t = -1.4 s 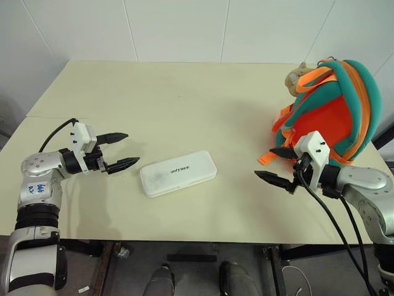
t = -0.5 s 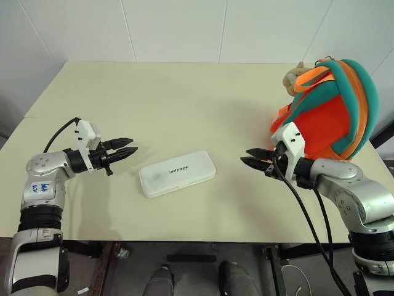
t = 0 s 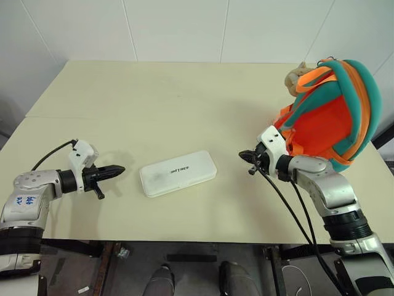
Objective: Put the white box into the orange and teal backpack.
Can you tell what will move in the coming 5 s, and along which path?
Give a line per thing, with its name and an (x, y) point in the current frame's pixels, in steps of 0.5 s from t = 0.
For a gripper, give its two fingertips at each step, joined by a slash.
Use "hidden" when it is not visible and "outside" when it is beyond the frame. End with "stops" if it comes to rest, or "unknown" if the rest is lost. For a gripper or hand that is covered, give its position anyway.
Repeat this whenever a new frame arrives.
white box: (178, 173) (179, 174) (180, 174) (181, 175) (182, 175) (186, 177) (194, 184) (198, 189) (202, 194) (204, 197) (204, 197)
left gripper: (125, 168)/(125, 170) (132, 173)/(132, 175) (139, 178)/(139, 180) (143, 181)/(143, 183) (145, 178)/(145, 180) (148, 179)/(148, 181) (155, 181)/(155, 182) (158, 186)/(158, 188) (162, 192)/(162, 193) (164, 193)/(163, 195) (164, 184)/(161, 186)
right gripper: (239, 153)/(239, 155) (230, 157)/(230, 159) (221, 161)/(221, 163) (216, 164)/(216, 166) (218, 163)/(218, 165) (222, 167)/(222, 169) (232, 181)/(232, 182) (237, 187)/(237, 188) (241, 193)/(241, 194) (246, 194)/(245, 197) (255, 185)/(250, 195)

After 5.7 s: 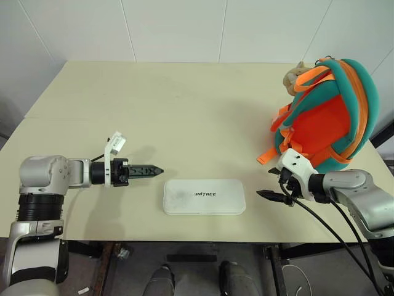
white box: (204, 197) (204, 197) (205, 197) (206, 197) (205, 195) (207, 192) (209, 183) (211, 155) (207, 150) (183, 133) (159, 116)
orange and teal backpack: (328, 117) (328, 117) (328, 117) (328, 117) (328, 117) (328, 117) (328, 117) (328, 117) (322, 116) (290, 119) (258, 122)
beige plush hamster keychain: (299, 81) (299, 81) (299, 81) (299, 81) (299, 81) (299, 81) (299, 81) (299, 81) (292, 83) (250, 98) (209, 113)
left gripper: (164, 171)/(158, 173) (167, 178)/(161, 188) (169, 186)/(163, 197) (177, 185)/(170, 195) (183, 186)/(175, 195) (186, 185)/(179, 190) (188, 178)/(182, 181) (186, 154)/(181, 158) (182, 149)/(178, 153) (162, 133)/(158, 137) (142, 117)/(139, 121)
right gripper: (268, 171)/(256, 192) (265, 172)/(252, 192) (261, 172)/(249, 192) (259, 173)/(246, 192) (254, 173)/(243, 192) (256, 172)/(245, 192) (264, 162)/(249, 179) (288, 126)/(263, 134) (291, 103)/(270, 108) (256, 116)/(243, 120) (222, 129)/(216, 132)

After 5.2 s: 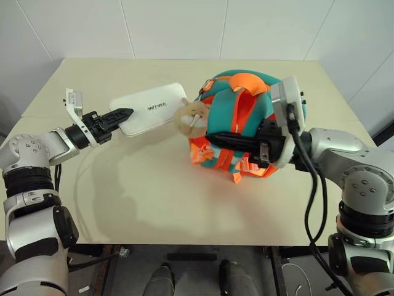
white box: (150, 109) (152, 110) (144, 83) (132, 85) (148, 100) (165, 115) hidden hidden hidden hidden hidden
orange and teal backpack: (246, 123) (242, 138) (244, 137) (248, 137) (248, 136) (248, 135) (248, 134) (249, 132) (254, 133) (251, 134) (248, 133)
beige plush hamster keychain: (192, 119) (192, 143) (199, 142) (206, 144) (205, 143) (204, 143) (203, 140) (203, 136) (209, 134) (200, 136) (200, 138)
left gripper: (134, 110)/(131, 115) (135, 110)/(132, 114) (119, 96)/(117, 101) (98, 98)/(98, 105) (120, 108)/(117, 107) (141, 118)/(137, 110) (173, 122)/(170, 112) (214, 122)/(211, 113) (227, 129)/(226, 117) (222, 129)/(222, 114) (198, 134)/(196, 116)
right gripper: (208, 134)/(205, 136) (223, 163)/(220, 165) (234, 166)/(231, 168) (242, 164)/(239, 166) (243, 163)/(240, 164) (243, 161)/(241, 163) (242, 159)/(239, 161) (239, 158)/(236, 160) (238, 157)/(235, 159) (236, 157)/(233, 159) (234, 158)/(231, 160)

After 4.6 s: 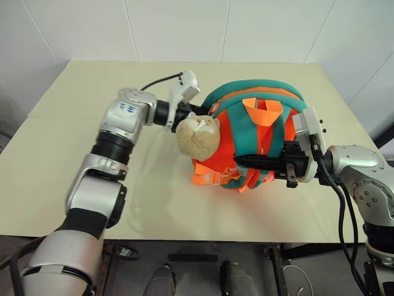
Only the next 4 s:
beige plush hamster keychain: (198, 137) (200, 138) (204, 139) (207, 137) (188, 122) (172, 137) (175, 155) (180, 151) (180, 152)
left gripper: (221, 128)/(220, 113) (192, 136)/(190, 116) (195, 145)/(191, 125) (208, 143)/(203, 129) (187, 123)/(183, 117) (172, 137)/(169, 132) (169, 154)/(166, 147) (157, 147)/(152, 134) (148, 141)/(142, 123)
right gripper: (235, 157)/(233, 159) (233, 159)/(231, 160) (233, 159)/(230, 161) (232, 160)/(230, 162) (232, 161)/(230, 163) (232, 161)/(230, 163) (251, 163)/(247, 169) (299, 167)/(290, 186) (344, 162)/(328, 188)

